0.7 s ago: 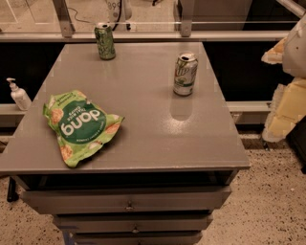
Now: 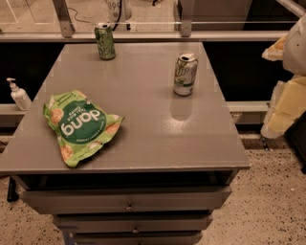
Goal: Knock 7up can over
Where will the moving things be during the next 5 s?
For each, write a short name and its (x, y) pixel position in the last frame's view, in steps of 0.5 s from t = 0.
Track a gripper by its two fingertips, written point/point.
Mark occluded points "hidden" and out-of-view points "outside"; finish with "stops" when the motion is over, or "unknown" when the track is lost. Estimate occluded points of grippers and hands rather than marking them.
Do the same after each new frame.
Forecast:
silver 7up can: (185, 75) (185, 75) (185, 75) (185, 75) (185, 75) (185, 75) (185, 75) (181, 67) (177, 62) (174, 64) (178, 78)
robot gripper: (266, 135)/(263, 56) (246, 112)/(256, 45) (226, 89)/(249, 35) (205, 84)/(230, 45) (191, 87)/(216, 55) (180, 88)/(199, 61) (174, 80)/(184, 67) (172, 74)/(182, 58) (170, 72)/(175, 52) (172, 78)/(168, 53) (183, 93)/(168, 68)

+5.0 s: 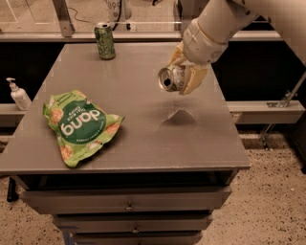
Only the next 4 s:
silver 7up can: (178, 78) (181, 93) (184, 109) (181, 116) (184, 122) (186, 126) (183, 124) (186, 125) (187, 126)
robot gripper: (183, 93)/(168, 68) (189, 106)/(169, 84) (195, 120)/(170, 100) (192, 128)/(165, 108) (205, 135)/(157, 106) (218, 140)/(152, 100) (218, 140)/(157, 93) (224, 125)/(179, 70) (231, 107)/(205, 45)

